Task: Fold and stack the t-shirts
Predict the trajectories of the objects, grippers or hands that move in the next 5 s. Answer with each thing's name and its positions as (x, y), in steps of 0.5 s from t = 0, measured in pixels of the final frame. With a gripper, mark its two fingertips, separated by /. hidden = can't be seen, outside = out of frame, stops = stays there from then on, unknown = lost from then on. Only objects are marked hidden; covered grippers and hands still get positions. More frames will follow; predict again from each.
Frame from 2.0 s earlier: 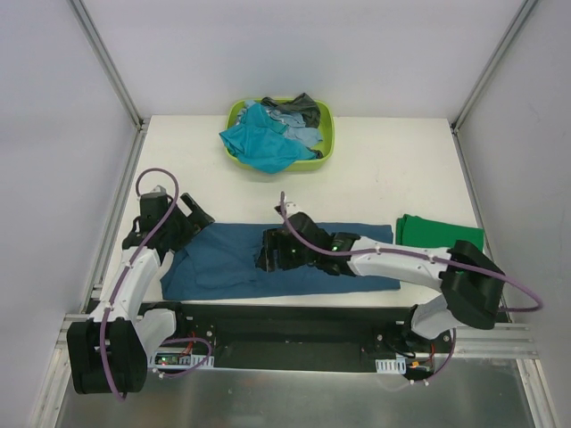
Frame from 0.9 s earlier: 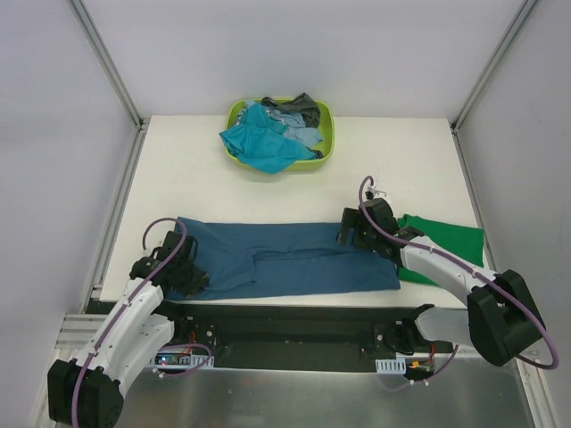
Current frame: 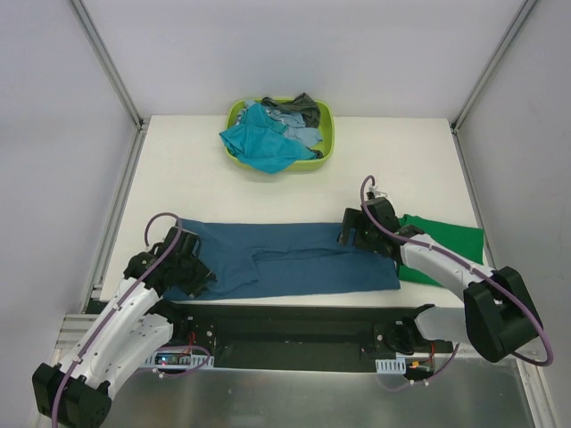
dark blue t-shirt: (278, 259) (278, 259) (278, 259) (275, 248) (250, 227) (240, 218) (240, 218) (240, 218) (240, 218) (241, 222) (253, 236)
robot's left gripper: (208, 288)/(215, 281) (208, 267)/(231, 246) (207, 259)/(229, 239) (199, 243)/(220, 223) (197, 165)/(214, 146) (213, 152)/(239, 141) (263, 262)/(289, 279) (279, 291)/(293, 304) (277, 297)/(287, 308) (283, 303)/(283, 303) (317, 310)/(317, 310)
robot's right gripper: (339, 239)/(365, 245) (339, 234)/(366, 238) (351, 229)/(377, 235) (349, 226)/(373, 233) (295, 274)/(317, 269) (311, 245)/(336, 242) (331, 256)/(356, 256) (320, 261)/(341, 265) (317, 264)/(330, 267) (326, 265)/(327, 265) (349, 261)/(349, 261)

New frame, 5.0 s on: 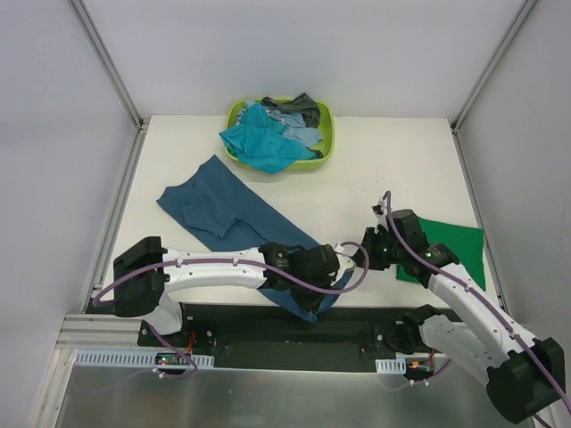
dark blue t-shirt: (254, 237) (242, 228) (236, 221) (234, 220) (234, 220) (234, 220) (234, 220) (234, 220) (234, 220) (235, 221) (261, 232)
robot's left gripper: (318, 310)/(318, 310) (279, 275)/(279, 275) (246, 250)/(246, 250) (235, 242)/(235, 242) (216, 242)/(243, 240) (238, 245)/(267, 247) (225, 252)/(254, 251) (235, 248)/(264, 251) (265, 276)/(278, 283) (272, 279)/(272, 279) (312, 284)/(312, 284)
robot's right gripper: (349, 262)/(349, 262) (320, 235)/(320, 235) (286, 201)/(286, 201) (274, 196)/(274, 196) (264, 195)/(281, 194) (294, 211)/(317, 212) (301, 224)/(323, 227) (299, 225)/(321, 230) (291, 228)/(307, 235) (302, 233)/(304, 234) (337, 231)/(337, 231)

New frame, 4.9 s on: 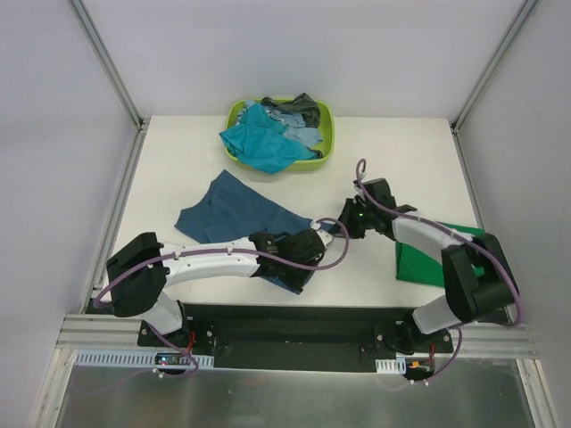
dark blue t-shirt: (253, 229) (306, 247) (288, 245) (281, 240) (275, 235) (270, 231) (270, 231) (270, 239) (273, 269) stops
robot's left gripper: (304, 285)/(304, 285) (346, 285)/(346, 285) (308, 253)/(308, 253) (273, 239)/(273, 239) (248, 237)/(248, 237) (219, 245)/(247, 239) (236, 238)/(263, 232) (231, 246)/(258, 239) (220, 246)/(248, 239) (231, 263)/(248, 259) (238, 266)/(243, 265)
robot's right gripper: (329, 233)/(329, 233) (374, 228)/(374, 228) (354, 211)/(354, 211) (316, 187)/(316, 187) (282, 186)/(282, 186) (255, 180)/(278, 177) (271, 196)/(293, 191) (280, 225)/(302, 226) (292, 257)/(319, 253) (304, 266)/(332, 266) (298, 270)/(324, 270)

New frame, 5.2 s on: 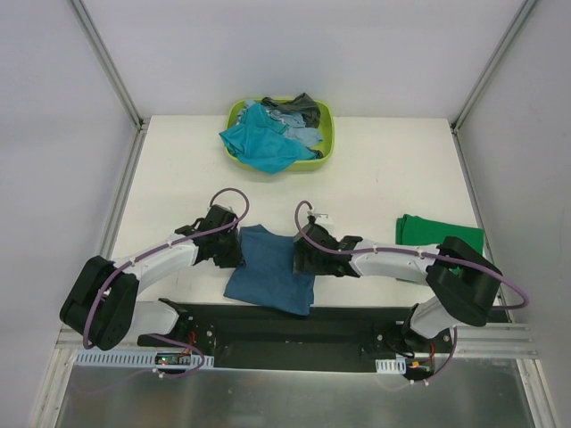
dark blue t-shirt: (272, 270) (292, 263) (325, 252) (370, 247) (406, 234) (413, 233) (421, 232) (429, 238) (436, 246) (441, 249) (441, 249)
robot's left gripper: (240, 264)/(243, 264) (234, 263)/(253, 258) (226, 236)/(253, 229) (220, 234)/(248, 227) (214, 232)/(243, 226) (209, 233)/(239, 227) stops
robot's right gripper: (294, 268)/(314, 269) (304, 264)/(304, 264) (351, 240)/(351, 240) (400, 225)/(400, 225) (423, 215)/(423, 215) (430, 212)/(431, 212) (436, 211)/(436, 211) (451, 214)/(451, 214) (460, 224)/(463, 223) (455, 220)/(490, 221) (395, 200)/(423, 207)

